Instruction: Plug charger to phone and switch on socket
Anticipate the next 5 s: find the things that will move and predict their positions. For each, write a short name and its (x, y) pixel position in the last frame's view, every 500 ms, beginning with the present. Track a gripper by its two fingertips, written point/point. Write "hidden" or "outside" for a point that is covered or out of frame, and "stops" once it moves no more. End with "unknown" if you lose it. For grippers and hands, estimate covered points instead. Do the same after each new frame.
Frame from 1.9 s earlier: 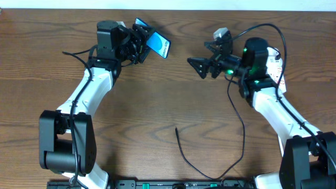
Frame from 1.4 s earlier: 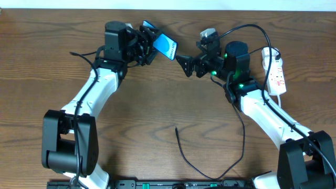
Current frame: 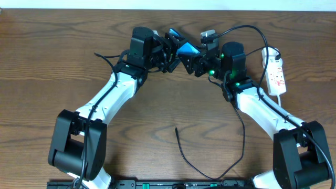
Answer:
blue-screen smartphone: (185, 47) (185, 46) (185, 46) (184, 46) (189, 45) (200, 40) (200, 37) (190, 39) (180, 40) (176, 42) (175, 42)
robot's left gripper: (182, 56)/(187, 40) (181, 55)/(187, 39) (181, 55)/(187, 39) (181, 55)/(187, 39) (182, 57)/(189, 38) (176, 52)/(181, 32) (167, 48)/(171, 28) (162, 44)/(166, 24) (161, 40)/(165, 21) (164, 38)/(168, 20) (166, 37)/(171, 20)
robot's right gripper: (179, 55)/(192, 49) (180, 55)/(185, 52) (183, 53)/(184, 52) (184, 52)/(184, 52) (186, 51)/(186, 51) (201, 43)/(201, 43) (202, 40)/(202, 40) (192, 43)/(192, 43) (181, 43)/(181, 43) (179, 44)/(179, 44) (175, 46)/(175, 46)

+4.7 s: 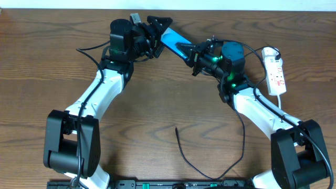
blue-screen smartphone: (175, 43) (174, 42) (174, 41) (170, 42) (169, 42) (169, 42) (169, 42) (162, 40) (150, 37) (138, 35) (125, 38)
robot's left gripper: (166, 38)/(171, 20) (167, 36)/(170, 22) (167, 36)/(170, 22) (167, 35)/(170, 23) (168, 33)/(169, 25) (168, 31)/(169, 27) (168, 30)/(168, 29) (168, 30)/(168, 29) (154, 25)/(154, 24) (129, 22)/(129, 21) (117, 26)/(117, 25)
robot's right gripper: (176, 46)/(176, 46) (175, 45)/(175, 45) (175, 43)/(175, 43) (171, 45)/(171, 45) (170, 45)/(170, 45) (170, 45)/(170, 45) (170, 45)/(170, 45) (169, 38)/(168, 51) (168, 35)/(169, 54) (170, 37)/(173, 55) (169, 42)/(178, 52)

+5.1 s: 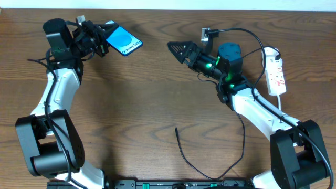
robot's right gripper: (168, 45)/(177, 52) (165, 61)/(182, 70) (162, 91)/(186, 92) (167, 121)/(193, 116) (168, 128)/(194, 123) (173, 142)/(197, 135) (174, 141)/(197, 134) (174, 141)/(195, 134) (178, 137)/(192, 132) (181, 135)/(189, 132) (183, 133)/(187, 132)

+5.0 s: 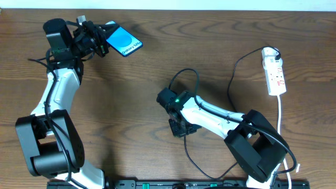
black charging cable: (244, 126) (244, 126) (244, 123) (242, 118) (234, 107) (227, 99) (225, 98) (224, 96) (223, 97) (222, 98) (220, 98)
robot's left gripper: (118, 26)/(118, 25) (118, 26)/(118, 25) (118, 26)/(118, 25) (118, 26)/(118, 25) (118, 26)/(118, 25) (118, 26)/(118, 25) (118, 26)/(118, 26) (120, 23)/(120, 23) (121, 24)/(121, 23) (121, 22)/(121, 22) (120, 17)/(120, 16)
robot's right gripper: (183, 133)/(187, 132) (186, 132)/(186, 132) (186, 130)/(186, 130) (190, 113)/(190, 113) (175, 87)/(175, 87) (179, 58)/(179, 58) (173, 60)/(173, 60) (166, 62)/(166, 62) (162, 69)/(162, 69) (145, 77)/(145, 77) (142, 77)/(142, 77)

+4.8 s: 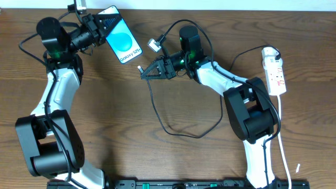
robot's right gripper: (142, 77)/(142, 77) (141, 74)/(141, 74) (140, 72)/(140, 72) (140, 71)/(140, 71) (139, 71)/(139, 71) (138, 73)/(138, 73) (139, 71)/(139, 71) (140, 70)/(140, 70) (140, 70)/(140, 70) (138, 69)/(138, 69) (138, 68)/(138, 68)

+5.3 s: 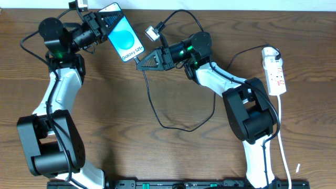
blue-screen smartphone: (121, 33) (121, 33) (121, 33) (113, 33) (106, 34) (107, 35) (113, 39) (130, 54) (131, 67) (133, 79) (134, 82)
black charging cable: (215, 94) (215, 94) (215, 94) (212, 93) (209, 92) (209, 93) (209, 95) (209, 101) (212, 105) (216, 109) (217, 110)
robot's left gripper: (123, 14)/(123, 14) (123, 14)/(123, 14) (123, 14)/(123, 14) (123, 16)/(123, 16) (104, 15)/(104, 14) (105, 16)/(105, 16) (113, 18)/(113, 18) (132, 41)/(132, 41) (129, 54)/(129, 54) (131, 70)/(132, 70) (132, 73)/(132, 72)
robot's right gripper: (138, 68)/(138, 68) (137, 68)/(137, 68) (137, 68)/(137, 68) (137, 64)/(134, 61) (142, 65)/(139, 62) (151, 61)/(158, 64) (166, 66)/(184, 67) (174, 50)/(196, 49) (174, 52)/(196, 51) (170, 54)/(192, 53) (170, 54)/(192, 53)

